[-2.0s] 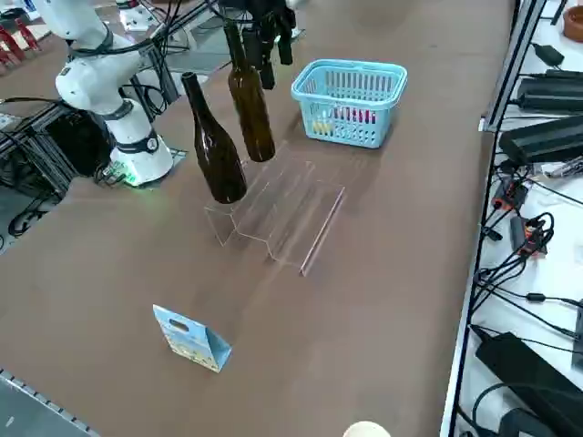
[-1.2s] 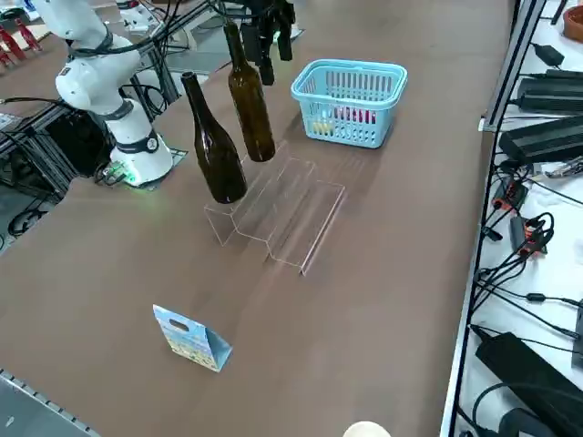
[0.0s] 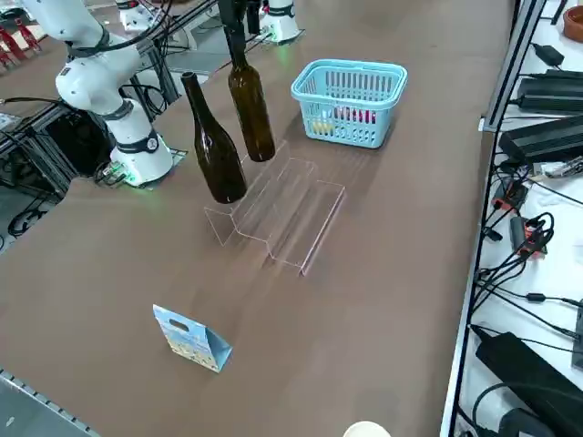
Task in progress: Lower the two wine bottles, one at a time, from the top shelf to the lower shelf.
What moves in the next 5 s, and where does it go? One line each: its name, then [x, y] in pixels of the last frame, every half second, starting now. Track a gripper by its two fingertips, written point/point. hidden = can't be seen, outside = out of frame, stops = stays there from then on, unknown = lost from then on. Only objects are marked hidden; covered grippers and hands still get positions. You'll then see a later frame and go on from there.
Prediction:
slim brown wine bottle: [249, 100] [249, 100] [249, 100] [249, 100] [249, 100] [249, 100] [249, 100] [249, 100] [252, 100] [267, 99] [282, 99]
gripper: [240, 51]/[255, 34] [233, 53]/[247, 39] [229, 57]/[242, 43] [227, 57]/[240, 44] [227, 57]/[239, 45] [228, 57]/[238, 46] [229, 49]/[239, 39] [229, 49]/[238, 39] [230, 48]/[237, 41] [236, 43]/[243, 36] [261, 42]/[265, 34]

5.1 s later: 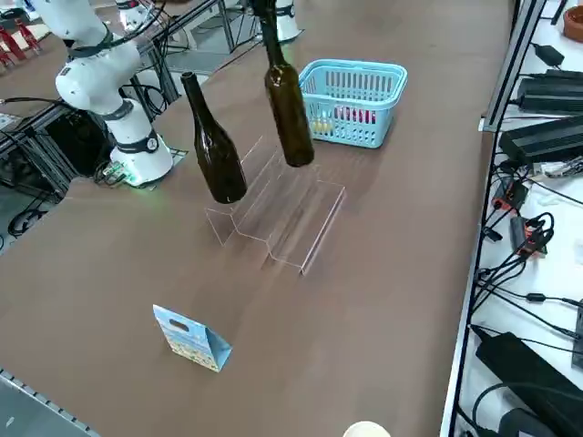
slim brown wine bottle: [286, 98] [304, 114] [322, 130] [329, 141] [323, 148] [317, 154] stops
gripper: [270, 44]/[274, 37] [305, 63]/[306, 56] [320, 83]/[320, 75] [320, 95]/[319, 86] [316, 102]/[315, 93] [313, 110]/[312, 101] [312, 111]/[312, 102] [314, 110]/[313, 90] [317, 78]/[316, 59] [269, 52]/[275, 33] [221, 67]/[235, 45]

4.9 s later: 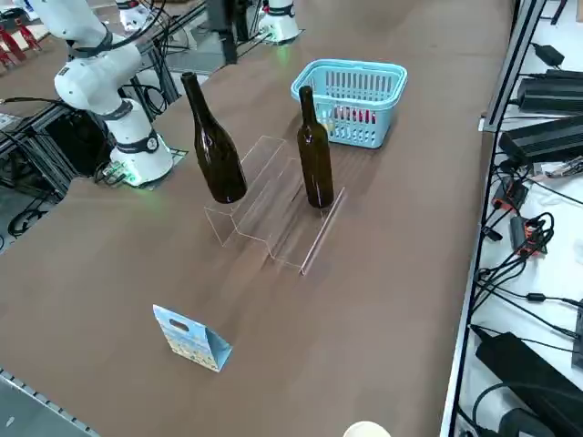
wide dark wine bottle: [215, 148] [215, 148] [215, 148] [215, 148] [215, 148] [215, 148] [215, 148] [216, 148] [249, 156] [283, 165] [293, 174]
gripper: [233, 62]/[246, 41] [195, 77]/[213, 55] [184, 95]/[203, 71] [185, 98]/[202, 77] [186, 101]/[201, 82] [187, 101]/[199, 86] [188, 101]/[196, 90] [189, 100]/[198, 90] [211, 97]/[216, 86] [262, 107]/[262, 98] [292, 118]/[288, 109]

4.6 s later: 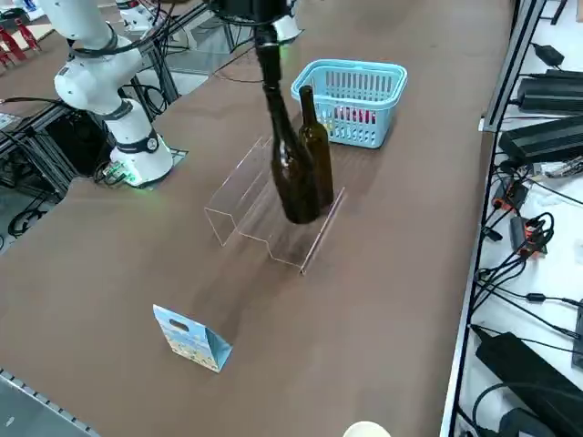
wide dark wine bottle: [291, 167] [294, 176] [297, 186] [295, 194] [293, 199] stops
gripper: [274, 109]/[272, 100] [296, 123]/[291, 114] [289, 142]/[285, 132] [282, 152]/[278, 141] [281, 161]/[277, 150] [282, 166]/[278, 154] [282, 167]/[278, 154] [288, 166]/[279, 138] [303, 133]/[292, 109] [288, 77]/[286, 53] [267, 48]/[280, 24]

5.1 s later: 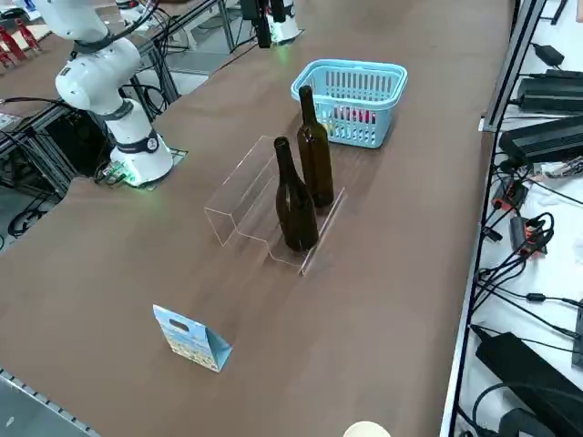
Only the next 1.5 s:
gripper: [265, 46]/[280, 22] [264, 56]/[282, 33] [277, 67]/[293, 46] [277, 76]/[294, 54]

